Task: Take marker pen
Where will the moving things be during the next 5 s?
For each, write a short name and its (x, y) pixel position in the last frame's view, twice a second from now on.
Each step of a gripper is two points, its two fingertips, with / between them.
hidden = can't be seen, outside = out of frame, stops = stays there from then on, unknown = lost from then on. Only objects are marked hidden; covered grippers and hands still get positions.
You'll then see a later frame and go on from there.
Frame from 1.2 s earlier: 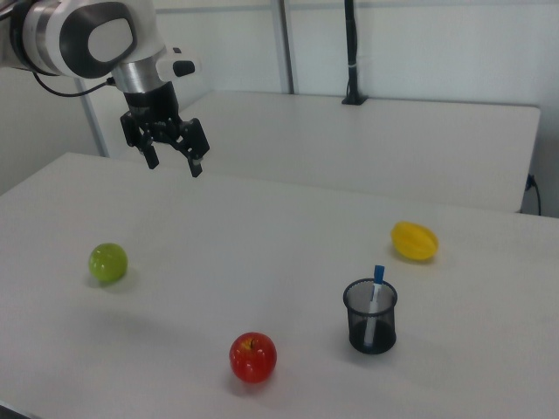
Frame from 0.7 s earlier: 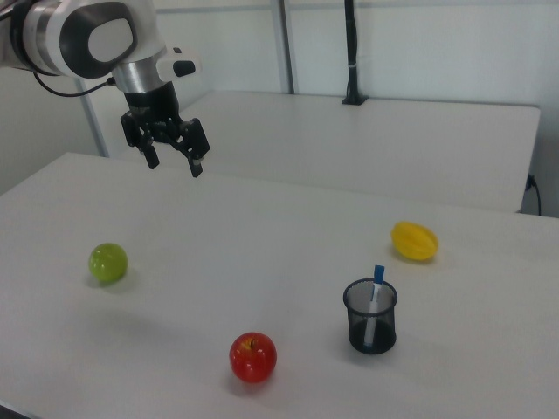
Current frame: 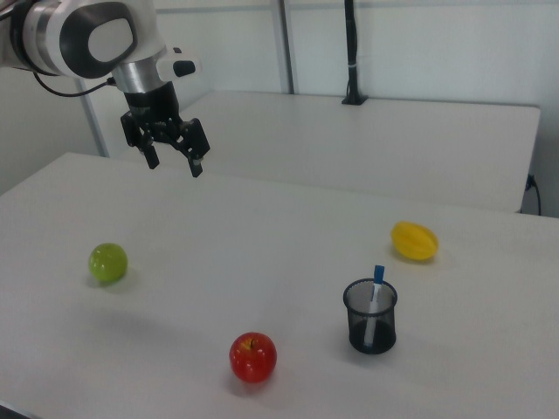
blue and white marker pen: (374, 306) (374, 306) (374, 306) (374, 306) (374, 306) (374, 306) (374, 306) (374, 306) (376, 304) (379, 302) (375, 277)
black mesh pen holder: (370, 316) (370, 316) (370, 316) (370, 316) (370, 316) (370, 316) (370, 316) (370, 316) (374, 316) (380, 317) (384, 318)
gripper: (197, 173)/(157, 166) (197, 175)/(158, 167) (200, 174)/(161, 167) (235, 166)/(194, 161) (296, 168)/(256, 163) (341, 195)/(312, 193) (371, 223)/(347, 221) (387, 251)/(364, 248) (398, 270)/(375, 267) (389, 273)/(381, 272) (388, 243)/(380, 242)

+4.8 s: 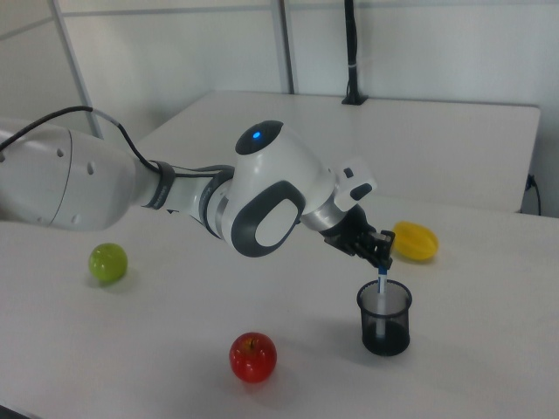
blue and white marker pen: (382, 300) (364, 241) (322, 218) (264, 222) (224, 233) (211, 255) (204, 270) stops
gripper: (389, 265)/(380, 264) (377, 200)/(369, 200) (328, 165)/(320, 164) (265, 175)/(258, 173) (227, 205)/(221, 202) (216, 230)/(209, 228) (223, 233)/(199, 225) (212, 206)/(179, 195) (171, 181)/(136, 169) (167, 178)/(131, 165) (187, 175)/(147, 165)

